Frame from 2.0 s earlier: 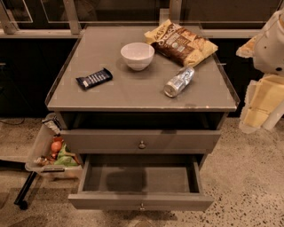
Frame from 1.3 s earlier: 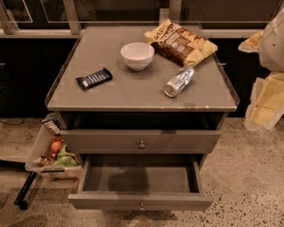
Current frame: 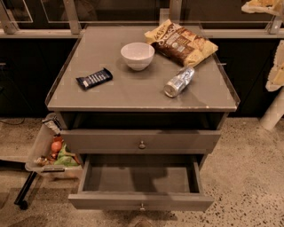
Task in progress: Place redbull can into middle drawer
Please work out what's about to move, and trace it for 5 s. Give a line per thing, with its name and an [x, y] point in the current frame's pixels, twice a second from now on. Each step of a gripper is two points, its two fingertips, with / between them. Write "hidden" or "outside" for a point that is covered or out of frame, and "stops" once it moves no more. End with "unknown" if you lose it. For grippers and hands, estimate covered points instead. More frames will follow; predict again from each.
robot gripper with yellow fingers: [242, 9]/[269, 90] [228, 14]/[258, 84] [206, 19]/[236, 80] [186, 20]/[211, 75] [183, 23]/[207, 77] [178, 35]/[201, 86] [173, 46]/[197, 95] [172, 54]/[196, 101] [172, 54]/[197, 102] [170, 54]/[195, 102] [167, 56]/[193, 101]

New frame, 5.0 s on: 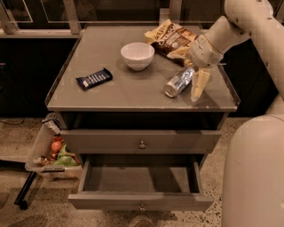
silver Red Bull can: [180, 82] [180, 82] [178, 82] [177, 82] [177, 81] [181, 76] [186, 72] [186, 89] [189, 125] [188, 130] [184, 138]
robot gripper with yellow fingers: [167, 56]/[193, 101] [169, 68]/[185, 95] [171, 73]/[179, 90] [171, 73]/[178, 90] [171, 73]/[177, 90] [177, 67]/[181, 87] [182, 61]/[185, 84] [185, 77]/[183, 103] [189, 114]/[185, 137] [189, 119]/[184, 141] [185, 129]/[179, 149]

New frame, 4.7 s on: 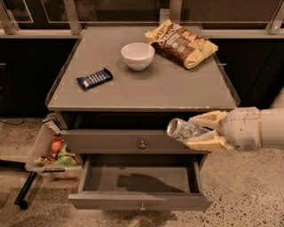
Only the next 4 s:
silver Red Bull can: [188, 131] [182, 142] [176, 153] [170, 161] [166, 163] [162, 166] [158, 168] [154, 169] [154, 169]
robot gripper with yellow fingers: [189, 121]/[183, 142] [183, 133]/[177, 152] [178, 145]/[171, 161] [173, 155]/[166, 168] [170, 158]/[162, 170] [166, 162]/[158, 173] [161, 164]/[153, 174] [158, 165]/[150, 175] [158, 166]/[150, 175]

